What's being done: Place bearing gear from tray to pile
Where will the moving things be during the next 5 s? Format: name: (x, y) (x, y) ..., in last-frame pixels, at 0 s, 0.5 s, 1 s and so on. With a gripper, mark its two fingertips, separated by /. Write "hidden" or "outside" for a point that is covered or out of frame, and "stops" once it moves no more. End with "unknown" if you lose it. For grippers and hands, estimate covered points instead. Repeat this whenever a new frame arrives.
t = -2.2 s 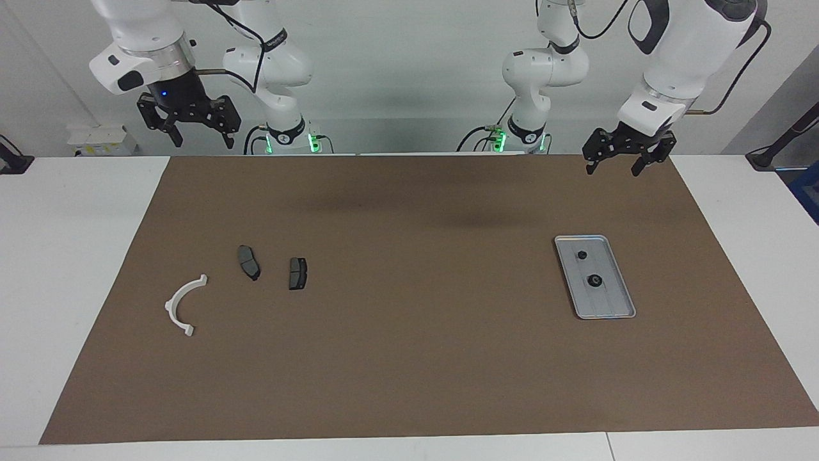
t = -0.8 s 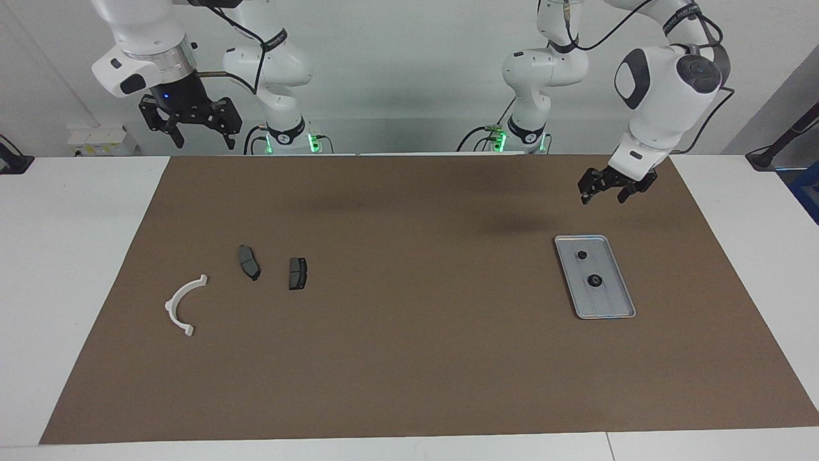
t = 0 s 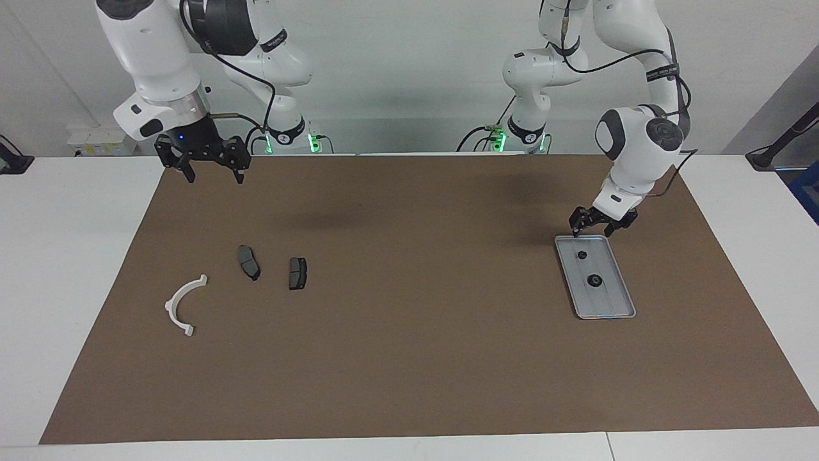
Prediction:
small black bearing gear: (582, 255) (582, 255) (582, 255) (582, 255) (582, 255) (588, 250) (553, 239) (478, 241) (452, 251) (447, 259) (447, 261)
robot's left gripper: (577, 236)/(606, 235) (573, 250)/(602, 249) (572, 252)/(598, 251) (574, 253)/(594, 253) (575, 256)/(592, 255) (584, 254)/(592, 253) (556, 239)/(566, 238) (465, 238)/(474, 237) (446, 255)/(454, 254) (443, 261)/(451, 260) (443, 264)/(451, 262)
robot's right gripper: (195, 181)/(240, 181) (233, 234)/(274, 235) (281, 270)/(319, 273) (289, 267)/(326, 273) (289, 267)/(327, 273) (289, 267)/(326, 273) (286, 268)/(324, 274) (280, 270)/(317, 276) stops

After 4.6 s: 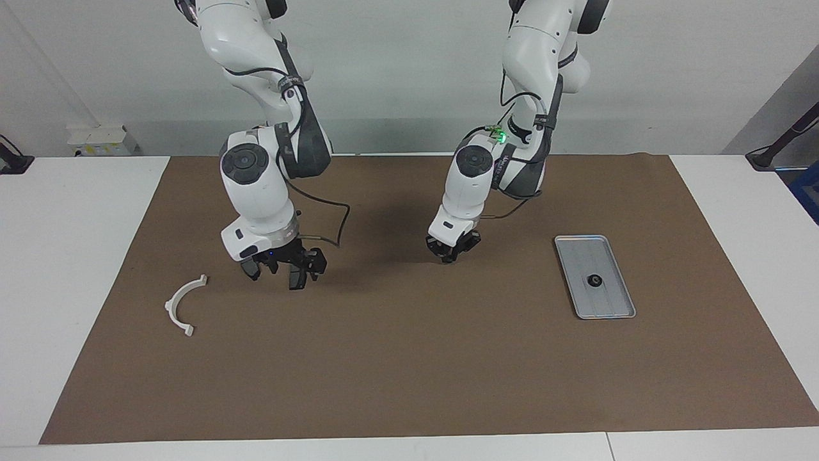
small black bearing gear: (447, 260) (448, 261) (448, 261) (448, 261) (448, 261) (448, 261) (448, 261) (448, 261) (448, 261) (443, 262) (352, 281)
large black bearing gear: (595, 280) (595, 280) (595, 280) (595, 280) (595, 280) (595, 280) (595, 280) (595, 280) (595, 280) (594, 278) (610, 256)
robot's left gripper: (443, 261)/(451, 260) (443, 264)/(451, 263) (466, 253)/(497, 247) (572, 253)/(608, 249) (575, 276)/(608, 273) (591, 278)/(624, 276) (584, 279)/(617, 277) (584, 280)/(614, 278) (586, 282)/(608, 280) (590, 280)/(602, 280) (609, 256)/(622, 255)
robot's right gripper: (277, 271)/(314, 278) (279, 271)/(316, 277) (280, 271)/(317, 277) (322, 260)/(357, 269) (388, 237)/(421, 250) (423, 245)/(453, 260) (430, 252)/(459, 266) (433, 254)/(459, 266) (439, 259)/(456, 267) (441, 261)/(449, 265) (349, 281)/(358, 284)

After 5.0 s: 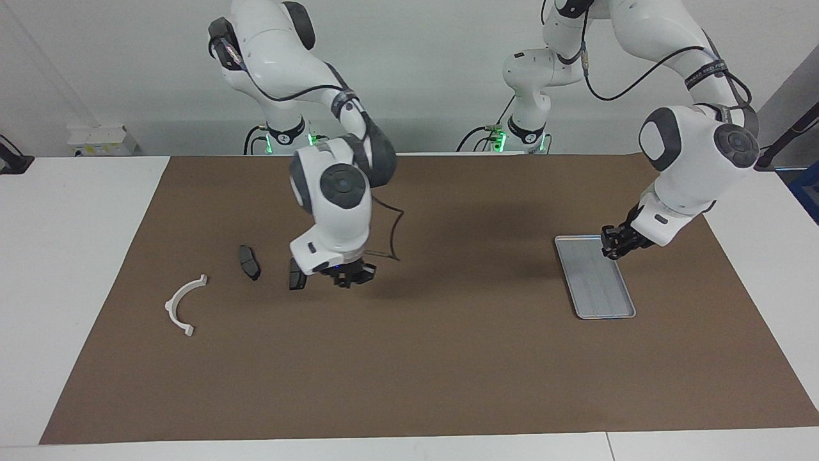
small black bearing gear: (343, 283) (252, 308) (243, 331) stops
large black bearing gear: (612, 254) (489, 238) (444, 242) (434, 252) (431, 256) stops
robot's left gripper: (606, 254)/(620, 253) (483, 240)/(497, 238) (439, 245)/(452, 244) (423, 256)/(435, 255) (423, 260)/(435, 259) (423, 262)/(436, 261) (429, 257)/(457, 254) (506, 232)/(543, 228) (625, 224)/(662, 217) (621, 161)/(659, 154) (622, 154)/(661, 149)
robot's right gripper: (336, 282)/(346, 285) (248, 308)/(259, 307) (241, 331)/(251, 330) (239, 336)/(251, 334) (235, 319)/(276, 312) (261, 289)/(303, 286) (263, 288)/(305, 286) (332, 264)/(368, 274) (413, 242)/(443, 256) (423, 251)/(452, 266) (422, 253)/(450, 268)

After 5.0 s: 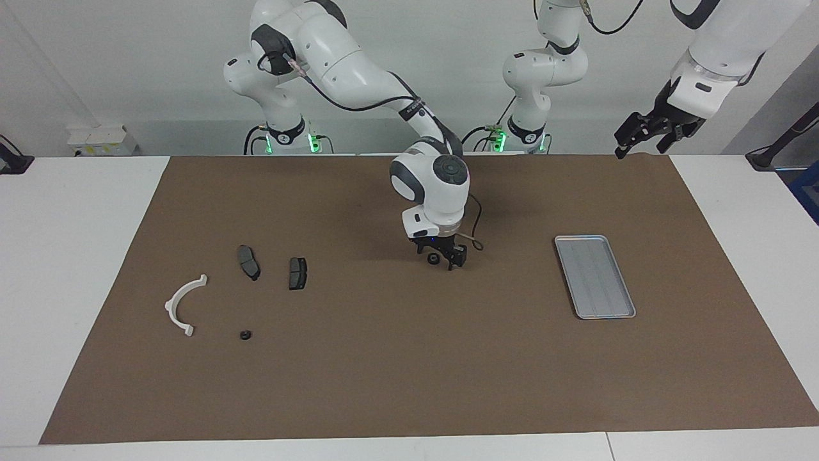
large black bearing gear: (433, 259) (435, 259) (420, 262) (335, 294) (269, 320) (273, 324) stops
robot's left gripper: (621, 155)/(660, 149) (623, 157)/(662, 151) (608, 158)/(648, 155) (612, 166)/(652, 163) (607, 170)/(647, 167) (610, 171)/(649, 167) (608, 170)/(646, 167) (601, 169)/(640, 166) (595, 166)/(633, 163) stops
robot's right gripper: (422, 253)/(450, 268) (429, 259)/(442, 266) (413, 261)/(424, 268) (283, 294)/(299, 294) (268, 324)/(282, 323) (272, 329)/(286, 328) (258, 328)/(290, 326) (242, 316)/(282, 314) (228, 301)/(269, 301) (207, 195)/(253, 196) (215, 152)/(261, 153)

